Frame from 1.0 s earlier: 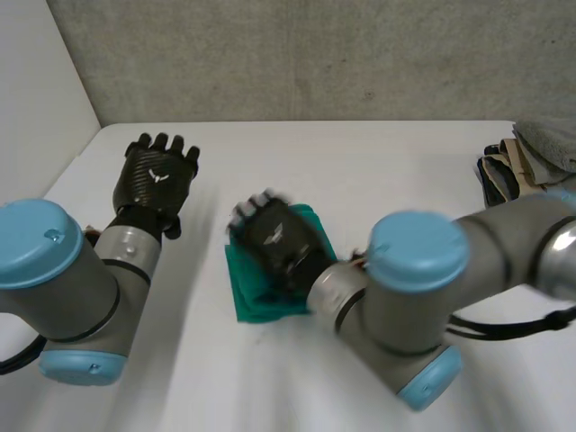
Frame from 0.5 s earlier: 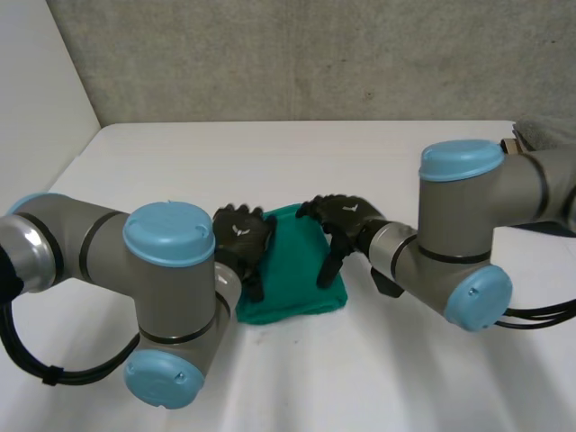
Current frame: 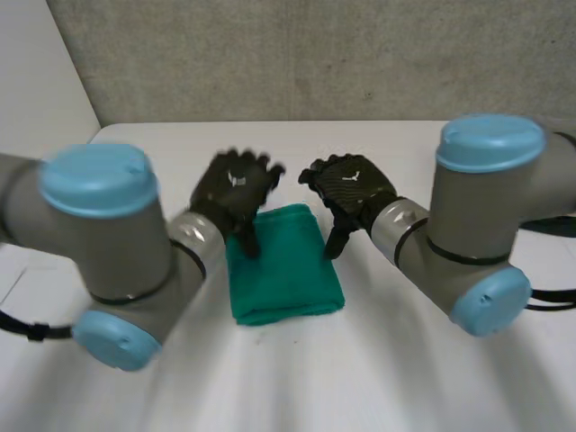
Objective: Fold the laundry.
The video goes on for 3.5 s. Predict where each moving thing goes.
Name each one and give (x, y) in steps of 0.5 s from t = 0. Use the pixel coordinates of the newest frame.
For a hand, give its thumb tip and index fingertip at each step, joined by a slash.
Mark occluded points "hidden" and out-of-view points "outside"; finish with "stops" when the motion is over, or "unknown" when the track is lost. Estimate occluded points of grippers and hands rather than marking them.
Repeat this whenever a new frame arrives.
folded green towel: (284, 265) (284, 265) (275, 250) (349, 229) (388, 245) (388, 245) (427, 157) (467, 69)
left robot hand: (253, 255)/(282, 168) (281, 247)/(342, 152) (281, 246)/(343, 151) (277, 239)/(339, 141) stops
right robot hand: (330, 256)/(301, 180) (312, 319)/(284, 245) (316, 283)/(288, 228) (396, 243)/(369, 193) (424, 286)/(390, 221) (420, 292)/(386, 229) (464, 191)/(438, 138) (507, 91)/(490, 47)

